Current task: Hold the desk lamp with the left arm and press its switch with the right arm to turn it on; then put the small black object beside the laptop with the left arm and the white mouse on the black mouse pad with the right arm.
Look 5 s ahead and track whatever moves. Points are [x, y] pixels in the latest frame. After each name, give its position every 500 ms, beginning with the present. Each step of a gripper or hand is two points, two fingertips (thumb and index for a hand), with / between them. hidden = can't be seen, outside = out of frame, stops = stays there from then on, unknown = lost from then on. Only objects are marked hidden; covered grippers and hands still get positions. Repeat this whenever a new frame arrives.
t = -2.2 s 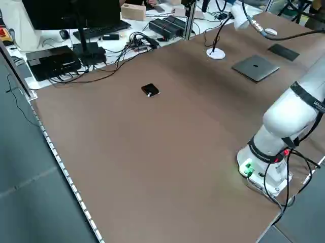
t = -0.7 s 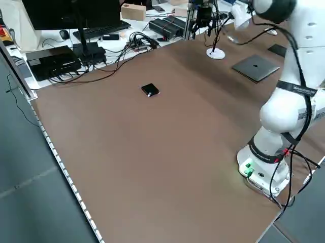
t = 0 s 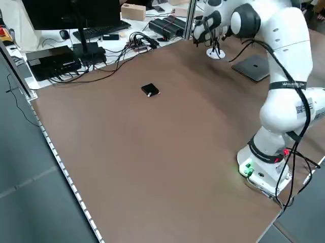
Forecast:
left gripper: [197, 47]/[211, 44] [206, 52]/[217, 48] [209, 52]/[220, 48] [211, 52]/[222, 49] [212, 52]/[222, 49] [213, 52]/[222, 50] stops
right gripper: outside [215, 36]/[223, 39] [215, 40]/[222, 42] [216, 43]/[220, 45] [217, 44]/[220, 45] [218, 45]/[220, 46] stops

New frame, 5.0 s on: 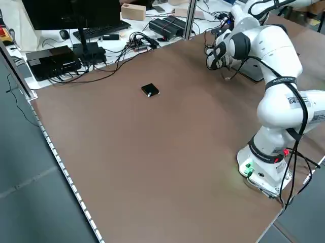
left gripper: [214, 52]/[220, 51] [214, 52]/[220, 51] [214, 52]/[220, 51] [214, 52]/[220, 51] [214, 52]/[220, 51] [214, 52]/[220, 51] [213, 53]/[221, 51] [212, 53]/[222, 51] [211, 54]/[223, 51] [207, 55]/[220, 53] [203, 57]/[216, 54]
right gripper: [218, 47]/[220, 48] [218, 48]/[220, 49] [218, 50]/[220, 50] [218, 51]/[220, 51] [218, 52]/[220, 52] [220, 51]/[222, 51] [228, 41]/[230, 42] [237, 31]/[239, 32] [244, 24]/[246, 25] outside outside

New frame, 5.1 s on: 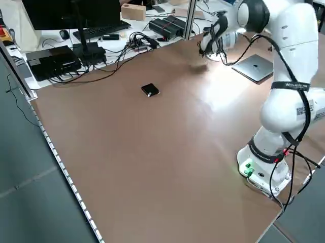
small black box: [150, 90] [150, 90] [150, 90] [150, 90] [150, 90] [150, 90] [150, 90] [175, 78] [205, 75] [227, 76] [232, 78]
left gripper: [202, 57]/[216, 55] [184, 63]/[198, 60] [165, 70]/[180, 64] [152, 77]/[166, 71] [148, 87]/[161, 80] [144, 94]/[157, 87] [146, 94]/[155, 89] [171, 81]/[180, 77] [201, 78]/[209, 74] [223, 79]/[231, 76] [224, 80]/[234, 76]
right gripper: outside outside outside [265, 26]/[278, 28] [265, 29]/[277, 31] [266, 31]/[276, 34] [267, 31]/[275, 33] [272, 30]/[279, 33] [277, 38]/[284, 41] [279, 46]/[287, 49] [278, 47]/[287, 50]

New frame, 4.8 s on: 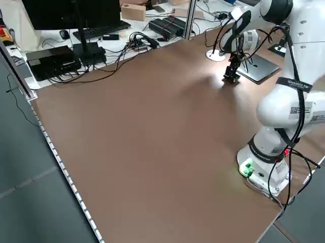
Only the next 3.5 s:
left gripper: [226, 82]/[236, 78] [220, 77]/[230, 73] [214, 73]/[224, 68] [198, 54]/[210, 49] [196, 37]/[209, 33] [193, 21]/[208, 18] [191, 5]/[207, 2] [191, 5]/[206, 2]
right gripper: [278, 49]/[286, 51] [279, 46]/[289, 49] [279, 43]/[291, 47] [280, 16]/[294, 21] outside outside outside outside
human hand: outside outside outside [150, 4]/[154, 6] outside outside outside [156, 8]/[164, 10]

